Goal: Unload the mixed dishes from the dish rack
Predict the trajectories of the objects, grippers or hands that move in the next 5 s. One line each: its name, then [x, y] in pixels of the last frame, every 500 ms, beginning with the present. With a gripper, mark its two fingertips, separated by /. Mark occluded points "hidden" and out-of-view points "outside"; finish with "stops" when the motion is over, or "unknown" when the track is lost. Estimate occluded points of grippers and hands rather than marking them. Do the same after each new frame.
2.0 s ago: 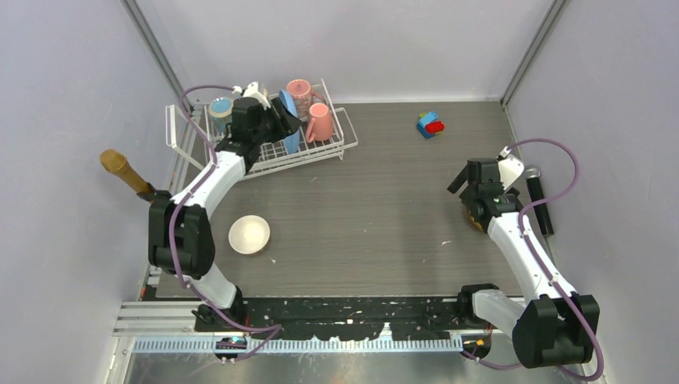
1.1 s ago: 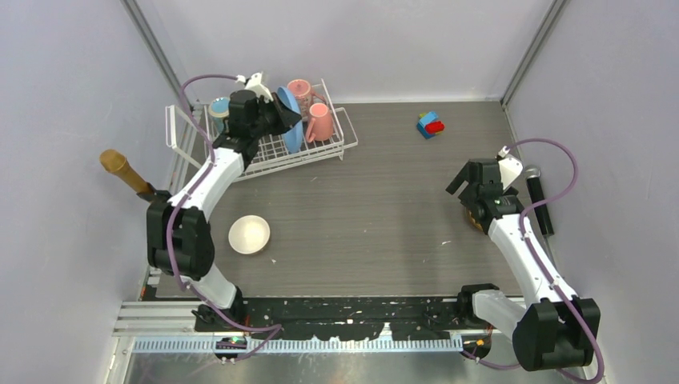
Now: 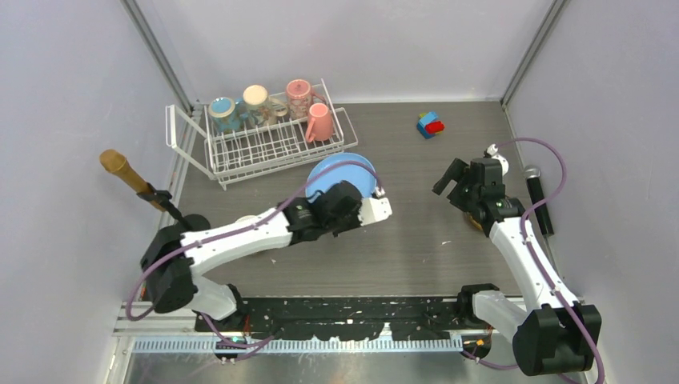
blue plate: [342, 180] [351, 201] [351, 200] [351, 195] [367, 194] [396, 212] [424, 224] [438, 224] [434, 235] stops
robot's left gripper: [349, 215]/[350, 216] [357, 238]/[357, 239] [356, 237]/[356, 238] [357, 232]/[358, 235] [342, 212]/[359, 242] [309, 188]/[339, 202] [298, 184]/[328, 192] [295, 183]/[326, 189] [294, 180]/[324, 186] [291, 161]/[321, 164] [299, 129]/[323, 134]
robot's right gripper: [435, 186]/[461, 203] [398, 187]/[416, 199] [375, 211]/[378, 212] [377, 209]/[378, 209] [391, 204]/[392, 205] [425, 229]/[426, 229] [450, 242]/[451, 243] [470, 246]/[474, 249] [450, 258]/[460, 266] [458, 220]/[484, 244] [468, 209]/[495, 233]

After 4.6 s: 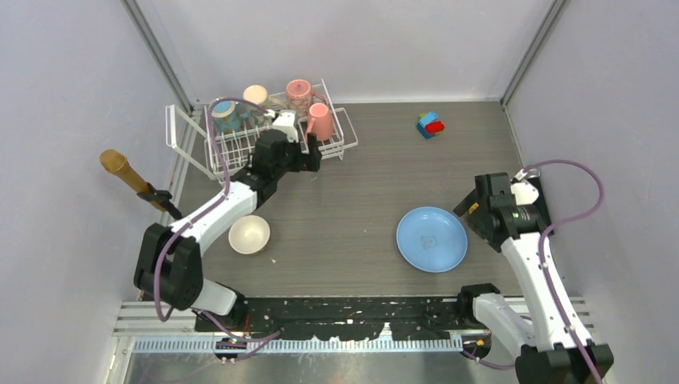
plain salmon pink mug: [319, 122] [319, 122] [319, 122] [320, 122] [320, 122] [319, 120] [318, 119] [317, 119] [317, 125] [327, 150] [339, 178]
robot's left gripper: [291, 152]/[320, 154] [302, 124]/[325, 130] [304, 125]/[323, 132] [307, 130]/[320, 135] [313, 131]/[317, 133] [314, 132]/[317, 133] [312, 129]/[315, 131] [308, 120]/[312, 122] [299, 109]/[303, 110] [320, 173]/[325, 174] [330, 188]/[335, 188]
robot's right gripper: [463, 215]/[490, 239] [468, 207]/[495, 230] [469, 202]/[496, 224] [468, 202]/[496, 225] [466, 204]/[493, 226] [465, 204]/[492, 226] [462, 203]/[489, 224] [461, 201]/[488, 222] [441, 186]/[464, 202] [382, 182]/[394, 193] [353, 185]/[361, 196]

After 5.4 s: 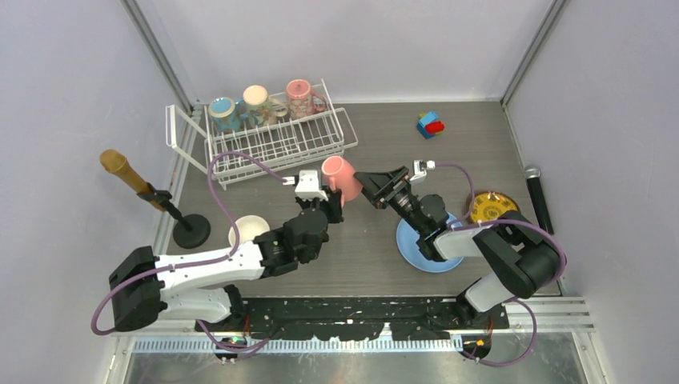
plain salmon pink mug: [341, 178] [345, 175] [361, 177] [377, 179] [394, 183] [399, 189] [391, 191] stops
robot's left gripper: [334, 188]/[338, 188] [336, 184]/[340, 183] [333, 180]/[340, 178] [298, 189]/[329, 180] [272, 202]/[306, 192] [262, 210]/[295, 199] [260, 213]/[293, 202] [259, 212]/[292, 202] [258, 201]/[292, 190] [256, 172]/[289, 162] [269, 113]/[300, 107]
robot's right gripper: [355, 173]/[356, 182] [352, 166]/[351, 173] [354, 165]/[354, 165] [359, 178]/[361, 179] [391, 186]/[393, 186] [386, 188]/[388, 187] [379, 192]/[381, 191] [372, 193]/[380, 191] [362, 187]/[389, 179] [383, 172]/[415, 167] [399, 168]/[433, 166]

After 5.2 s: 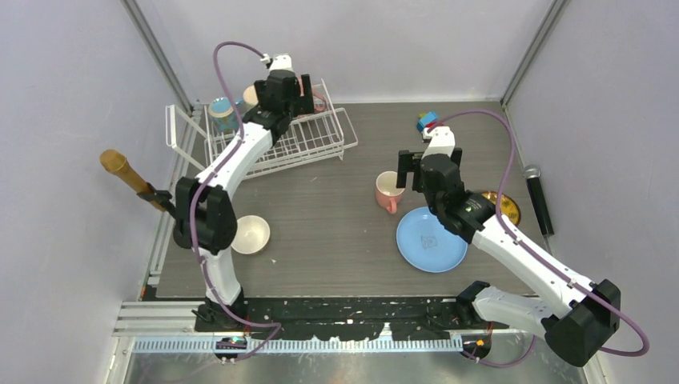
patterned pink mug: [302, 99] [302, 99] [302, 99] [302, 99] [302, 99] [302, 99] [300, 97] [302, 92] [303, 86] [297, 101] [316, 137]
robot's left gripper: [275, 104]/[306, 100] [278, 104]/[306, 103] [284, 94]/[311, 96] [287, 99]/[313, 100] [289, 95]/[315, 96] [291, 96]/[313, 97] [285, 99]/[308, 100] [287, 88]/[311, 89] [286, 84]/[312, 86] [275, 104]/[303, 102] [296, 144]/[321, 136]
robot's right gripper: [402, 167]/[436, 166] [405, 167]/[440, 165] [405, 167]/[439, 164] [405, 167]/[439, 164] [410, 164]/[445, 163] [411, 165]/[446, 164] [411, 165]/[446, 164] [410, 165]/[445, 164] [403, 167]/[437, 164] [380, 180]/[409, 168] [349, 172]/[367, 171]

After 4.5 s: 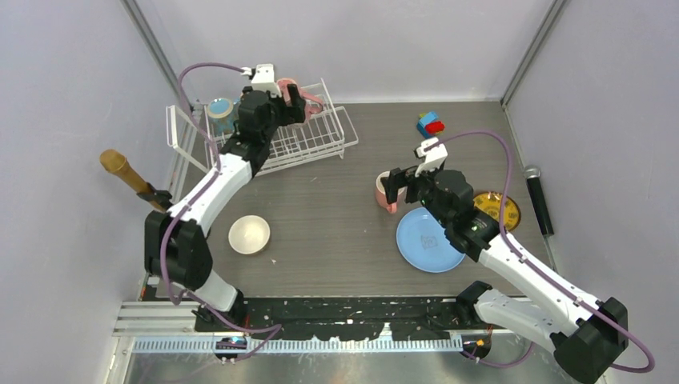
patterned pink mug: [296, 100] [316, 136] [324, 149] [323, 147] [325, 148] [330, 148] [334, 148] [335, 151] [363, 154] [384, 154] [432, 150]
robot's left gripper: [275, 101]/[303, 100] [294, 142]/[320, 135] [300, 155]/[322, 143] [303, 154]/[322, 140] [305, 154]/[323, 139] [314, 161]/[329, 145] [321, 162]/[331, 145] [322, 160]/[331, 141] [290, 178]/[307, 162] [255, 200]/[281, 183] [243, 208]/[271, 191]
robot's right gripper: [382, 179]/[412, 168] [351, 172]/[369, 170] [341, 159]/[346, 163] [339, 158]/[342, 162] [342, 163]/[347, 166] [341, 160]/[348, 161] [336, 158]/[338, 158] [336, 155]/[336, 155] [360, 159]/[363, 159] [378, 160]/[381, 160] [422, 162]/[426, 162]

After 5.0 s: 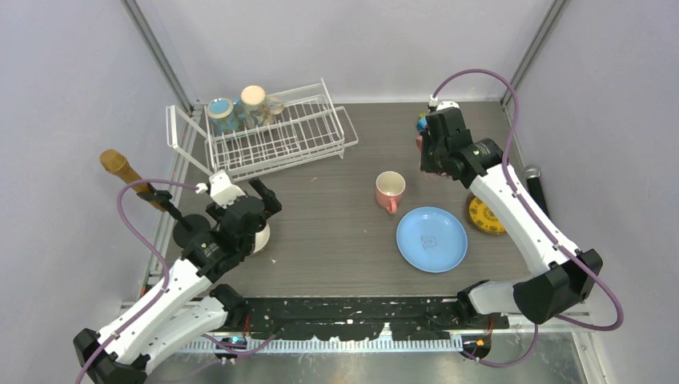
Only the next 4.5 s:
patterned pink mug: [433, 150] [402, 180] [383, 207] [372, 215] [372, 219] stops
robot's left gripper: [243, 208]/[271, 191] [238, 208]/[268, 192] [237, 208]/[267, 192] [238, 208]/[268, 192] [242, 207]/[273, 193] [243, 208]/[274, 193] [244, 204]/[275, 191] [257, 182]/[290, 174] [264, 135]/[296, 131] [246, 106]/[277, 102]
robot's right gripper: [422, 162]/[426, 162] [399, 181]/[403, 180] [372, 216]/[375, 214] [361, 226]/[363, 224] [364, 227]/[366, 225] [358, 230]/[369, 222] [356, 213]/[384, 197] [385, 185]/[419, 179] [412, 179]/[446, 182] [412, 181]/[446, 184]

